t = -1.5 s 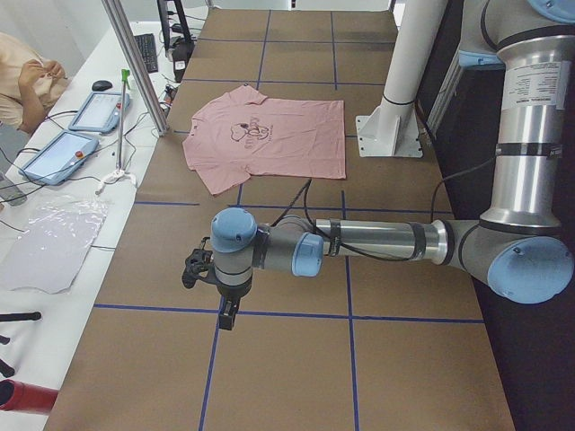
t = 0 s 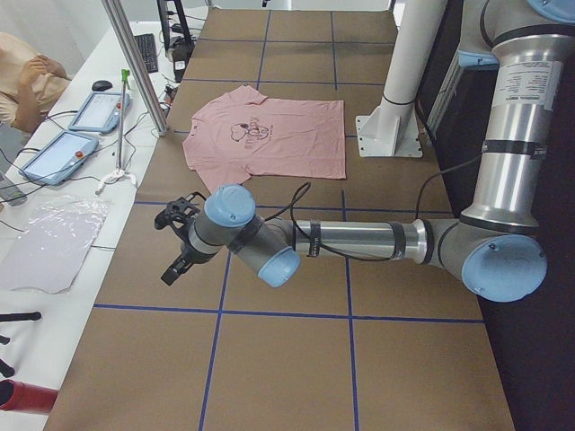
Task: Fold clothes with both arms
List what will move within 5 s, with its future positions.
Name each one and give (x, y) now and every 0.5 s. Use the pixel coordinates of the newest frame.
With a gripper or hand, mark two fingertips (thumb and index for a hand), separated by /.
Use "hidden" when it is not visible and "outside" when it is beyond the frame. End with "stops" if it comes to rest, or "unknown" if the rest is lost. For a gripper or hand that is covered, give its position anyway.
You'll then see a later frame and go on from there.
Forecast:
hand on the right: (47, 63)/(43, 66) (46, 61)/(42, 64) (44, 59)/(40, 63) (43, 57)/(39, 62) (42, 56)/(37, 60) (41, 55)/(35, 59) (40, 56)/(32, 58) (41, 58)/(34, 60) (47, 62)/(42, 65) stops
robot's left gripper: (171, 279)/(196, 256) (162, 261)/(189, 241) (171, 253)/(197, 233) (172, 253)/(199, 233) (173, 253)/(199, 234) stops
robot's right gripper: (262, 8)/outside (248, 19)/(245, 13) (238, 57)/(238, 49) (239, 77)/(240, 70) (244, 85)/(244, 78) (245, 88)/(245, 82) (244, 89)/(244, 82) (245, 90)/(245, 84) (245, 88)/(245, 87) (241, 85)/(241, 85) (238, 96)/(238, 95)

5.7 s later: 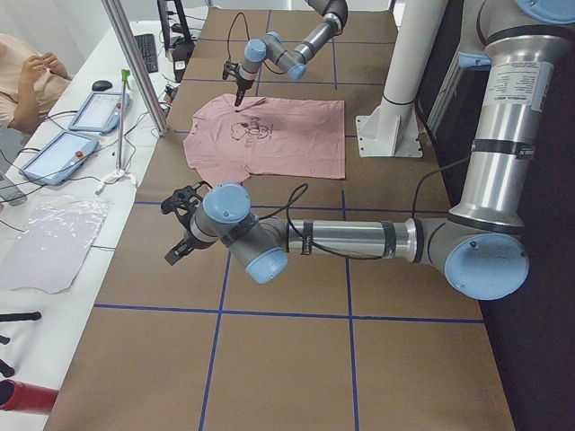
hand on the right: (46, 58)/(40, 60) (46, 58)/(41, 60) (46, 57)/(41, 59) (44, 54)/(39, 52) (42, 52)/(37, 47) (45, 54)/(39, 47) (45, 56)/(39, 48) (43, 57)/(36, 51) (44, 59)/(37, 53) (49, 60)/(45, 54) (50, 58)/(51, 49)
robot's left gripper: (174, 258)/(200, 238) (184, 243)/(206, 223) (196, 208)/(207, 192) (203, 192)/(208, 181) (205, 193)/(208, 186) (206, 194)/(209, 187) (210, 193)/(212, 188) (211, 194)/(213, 189) (212, 195)/(214, 190) (213, 193)/(213, 192) (213, 181)/(214, 181)
robot's right gripper: (236, 107)/(238, 100) (231, 100)/(232, 87) (233, 66)/(231, 55) (240, 53)/(236, 43) stops

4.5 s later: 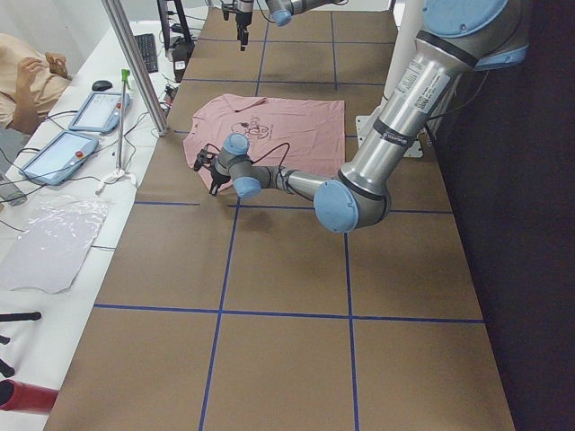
hand on the right: (49, 60)/(45, 54) (50, 58)/(51, 49) (51, 56)/(55, 44) (49, 55)/(42, 49) (49, 50)/(43, 40) (49, 45)/(45, 33) (50, 48)/(53, 37) (49, 50)/(58, 41) (49, 53)/(49, 45) (49, 55)/(43, 47) (49, 54)/(43, 47)
robot's left gripper: (213, 193)/(213, 192) (213, 181)/(214, 181) (226, 153)/(226, 153) (227, 142)/(227, 142) (229, 143)/(230, 136) (246, 142)/(250, 125) (284, 149)/(288, 130) (323, 162)/(323, 144) (338, 175)/(337, 163) (341, 180)/(340, 169) (342, 177)/(341, 174)
robot's right gripper: (242, 52)/(238, 42) (242, 52)/(238, 42) (242, 52)/(239, 42) (243, 52)/(239, 42) (244, 52)/(241, 42) (262, 66)/(261, 57) (305, 85)/(304, 76) (331, 95)/(332, 86) stops

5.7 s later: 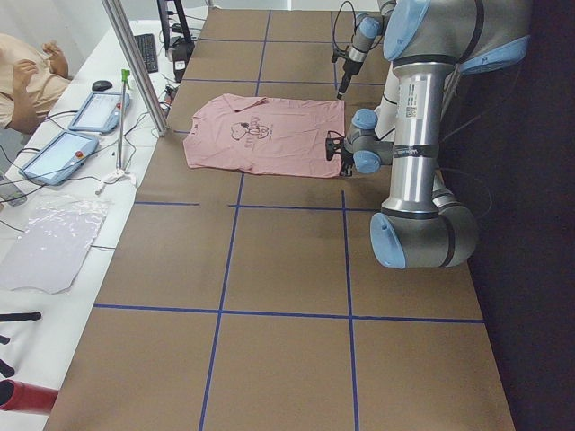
pink printed T-shirt: (268, 136) (268, 136) (268, 136) (268, 136) (268, 136) (271, 135) (275, 134) (282, 135) (286, 140) (281, 143) (277, 144)
hand on the right: (49, 53)/(43, 46) (48, 52)/(43, 44) (48, 52)/(44, 42) (47, 52)/(43, 42) (47, 54)/(41, 47) (46, 56)/(39, 50) (45, 57)/(38, 53) (44, 58)/(37, 55) (42, 58)/(36, 55) (40, 57)/(33, 53) (45, 55)/(45, 46)
robot's left gripper: (341, 175)/(341, 174) (341, 173)/(341, 172) (342, 172)/(342, 172) (342, 171)/(342, 171) (342, 171)/(342, 171) (342, 170)/(342, 169) (351, 141)/(351, 140) (367, 99)/(367, 98) (336, 105)/(336, 105) (295, 123)/(295, 122) (268, 133)/(268, 133)
robot's right gripper: (338, 99)/(340, 91) (338, 101)/(340, 96) (338, 103)/(340, 98) (338, 104)/(341, 99) (340, 104)/(342, 100) (341, 103)/(341, 102) (342, 90)/(342, 89) (350, 58)/(350, 58) (334, 65)/(334, 65) (303, 73)/(303, 73) (277, 82)/(277, 82)

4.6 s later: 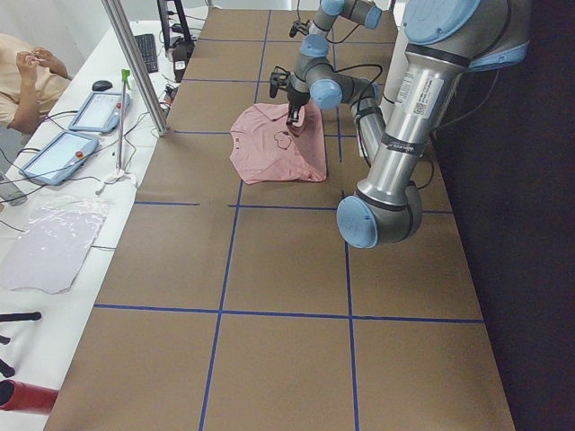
pink printed T-shirt: (279, 144) (276, 144) (273, 144) (270, 144) (270, 144) (270, 144) (270, 144) (270, 144) (269, 147) (263, 151) (246, 162)
hand on the left: (31, 56)/(40, 59) (30, 56)/(37, 61) (31, 57)/(39, 62) (33, 57)/(40, 63) (33, 58)/(40, 64) (33, 59)/(41, 64) (33, 59)/(41, 65) (34, 60)/(42, 66) (39, 61)/(47, 67) stops
hand on the right: (40, 57)/(32, 52) (47, 54)/(49, 44) (64, 68)/(71, 59) (83, 84)/(93, 75) (83, 84)/(93, 76) (83, 84)/(93, 77) (83, 84)/(93, 77) (79, 82)/(87, 76) (59, 71)/(60, 67) (46, 63)/(40, 61) (46, 61)/(40, 59)
robot's left gripper: (288, 125)/(288, 124) (261, 138)/(261, 138) (230, 171)/(231, 169) (226, 179)/(232, 166) (246, 172)/(252, 154) (288, 176)/(289, 160) (300, 180)/(300, 167) (306, 179)/(306, 170) (307, 177)/(307, 177) (285, 190)/(285, 190) (217, 198)/(217, 198)
robot's right gripper: (296, 75)/(296, 74) (271, 84)/(271, 84) (244, 99)/(245, 98) (237, 101)/(241, 93) (245, 93)/(248, 83) stops

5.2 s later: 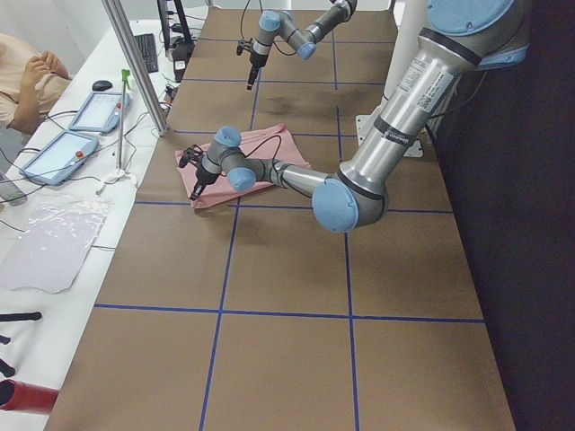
pink printed T-shirt: (241, 166) (233, 172) (228, 175) (228, 175) (228, 175) (229, 175) (229, 175) (232, 171) (235, 168) (255, 149) (268, 138)
hand on the left: (41, 60)/(49, 66) (35, 57)/(42, 63) stops
robot's left gripper: (194, 199)/(194, 199) (168, 197)/(169, 194) (168, 199)/(179, 185) (170, 200)/(182, 184) (171, 202)/(182, 185) (172, 204)/(183, 187) (172, 204)/(183, 187) (172, 204)/(183, 187) (172, 203)/(183, 186) (172, 200)/(183, 184) (172, 197)/(184, 180)
robot's right gripper: (248, 91)/(252, 81) (249, 93)/(252, 83) (246, 110)/(251, 100) (243, 135)/(248, 126) (246, 142)/(249, 137) (246, 143)/(249, 138) (247, 143)/(249, 139) (248, 141)/(248, 141) (254, 134)/(254, 134) (279, 115)/(279, 115) (293, 111)/(293, 111)

